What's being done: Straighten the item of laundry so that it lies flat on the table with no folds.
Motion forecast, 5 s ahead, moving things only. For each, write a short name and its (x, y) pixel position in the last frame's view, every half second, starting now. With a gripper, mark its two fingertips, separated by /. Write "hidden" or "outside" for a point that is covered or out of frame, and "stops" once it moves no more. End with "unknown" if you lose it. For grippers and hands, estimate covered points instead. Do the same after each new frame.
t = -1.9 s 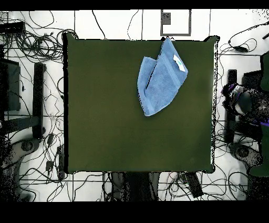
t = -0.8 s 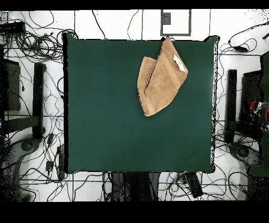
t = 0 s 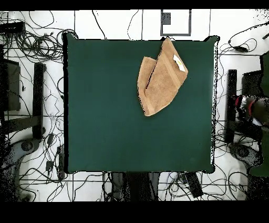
gripper: (238, 99)/(247, 101) (229, 98)/(239, 100) (220, 96)/(230, 97) (215, 95)/(225, 96) (209, 92)/(219, 93) (203, 90)/(213, 91) (198, 87)/(207, 88) (193, 85)/(203, 86) (192, 84)/(201, 86) (189, 85)/(198, 87) (190, 81)/(198, 82)

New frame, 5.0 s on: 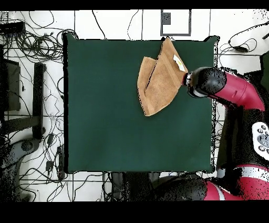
gripper: (190, 81)/(198, 83) (193, 76)/(202, 78) (198, 68)/(207, 69) (195, 69)/(203, 71) (191, 71)/(199, 73) (191, 65)/(200, 66) (190, 56)/(199, 58) (189, 51)/(198, 53) (187, 50)/(196, 52) (186, 49)/(195, 52) (181, 46)/(190, 49)

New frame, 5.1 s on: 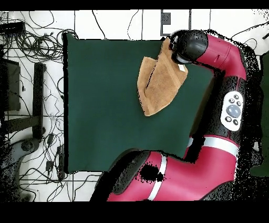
gripper: (181, 45)/(190, 47) (182, 44)/(191, 47) (183, 46)/(192, 49) (182, 48)/(191, 51) (181, 52)/(190, 55) (182, 53)/(190, 56) (180, 60)/(188, 63) (178, 67)/(185, 70) (178, 66)/(186, 69) (180, 67)/(188, 70) (186, 67)/(193, 70)

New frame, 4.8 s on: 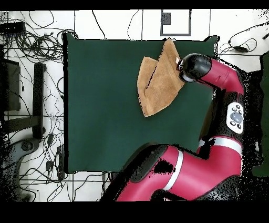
gripper: (184, 67)/(191, 70) (187, 66)/(195, 69) (187, 66)/(195, 69) (186, 67)/(194, 70) (186, 67)/(194, 70) (184, 68)/(192, 71) (184, 66)/(192, 70) (183, 64)/(191, 67) (183, 64)/(190, 67) (182, 63)/(189, 66) (177, 62)/(185, 65)

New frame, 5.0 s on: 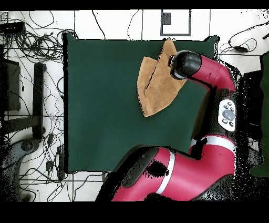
gripper: (177, 62)/(184, 65) (173, 62)/(181, 64) (173, 62)/(181, 65) (174, 62)/(182, 65) (178, 64)/(186, 67) (177, 68)/(184, 71) (177, 68)/(184, 71) (177, 68)/(184, 70) (177, 68)/(184, 70) (181, 69)/(181, 69) (182, 70)/(182, 70)

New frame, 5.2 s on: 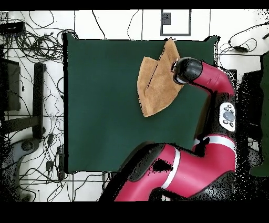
tan towel with white label: (162, 80) (163, 80) (164, 80) (165, 82) (166, 83) (168, 86) (169, 88) (170, 90) stops
gripper: (182, 70)/(182, 70) (186, 67)/(186, 67) (189, 65)/(189, 65) (190, 68)/(190, 68) (195, 74)/(195, 74) (196, 85)/(196, 85) (193, 95)/(193, 95) (196, 102)/(197, 102) (198, 103)/(206, 107) stops

